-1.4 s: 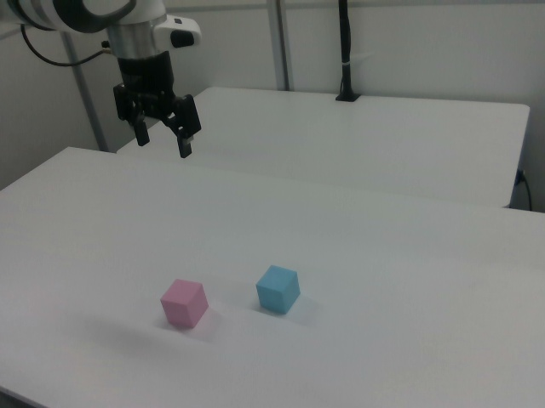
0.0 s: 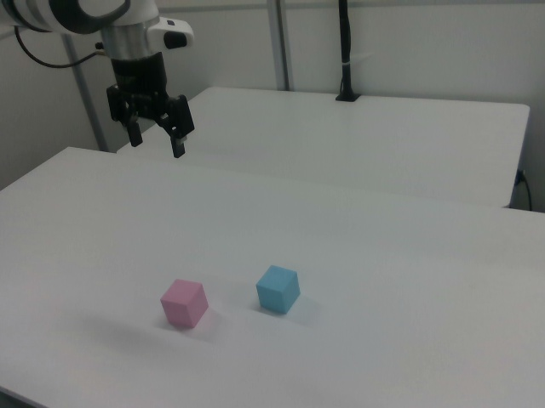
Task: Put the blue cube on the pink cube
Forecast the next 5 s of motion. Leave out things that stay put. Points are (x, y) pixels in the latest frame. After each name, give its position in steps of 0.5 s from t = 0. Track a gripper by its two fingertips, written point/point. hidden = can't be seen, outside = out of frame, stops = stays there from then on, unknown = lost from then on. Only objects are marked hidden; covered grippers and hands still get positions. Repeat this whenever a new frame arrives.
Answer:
blue cube: (278, 289) (278, 289) (278, 289) (278, 289) (278, 289) (278, 289) (278, 289) (264, 280) (227, 257) (204, 254) (191, 265)
gripper: (177, 155)/(138, 145) (177, 159)/(138, 149) (185, 166)/(147, 156) (217, 182)/(174, 173) (267, 229)/(226, 220) (292, 262)/(254, 252) (299, 281)/(264, 270) (289, 287)/(262, 278) (256, 261)/(234, 254) (197, 250)/(174, 244) (190, 266)/(167, 260)

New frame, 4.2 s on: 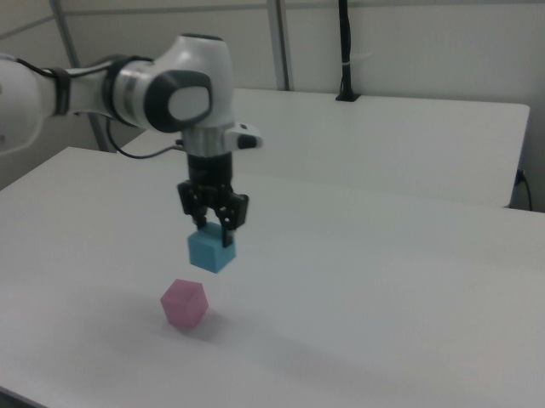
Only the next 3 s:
blue cube: (212, 247) (199, 259) (186, 270) (178, 277) stops
gripper: (225, 245)/(203, 238) (188, 263)/(165, 257) (188, 266)/(165, 261) (194, 274)/(168, 268) (202, 262)/(166, 254) (194, 191)/(158, 182) (186, 169)/(151, 153)

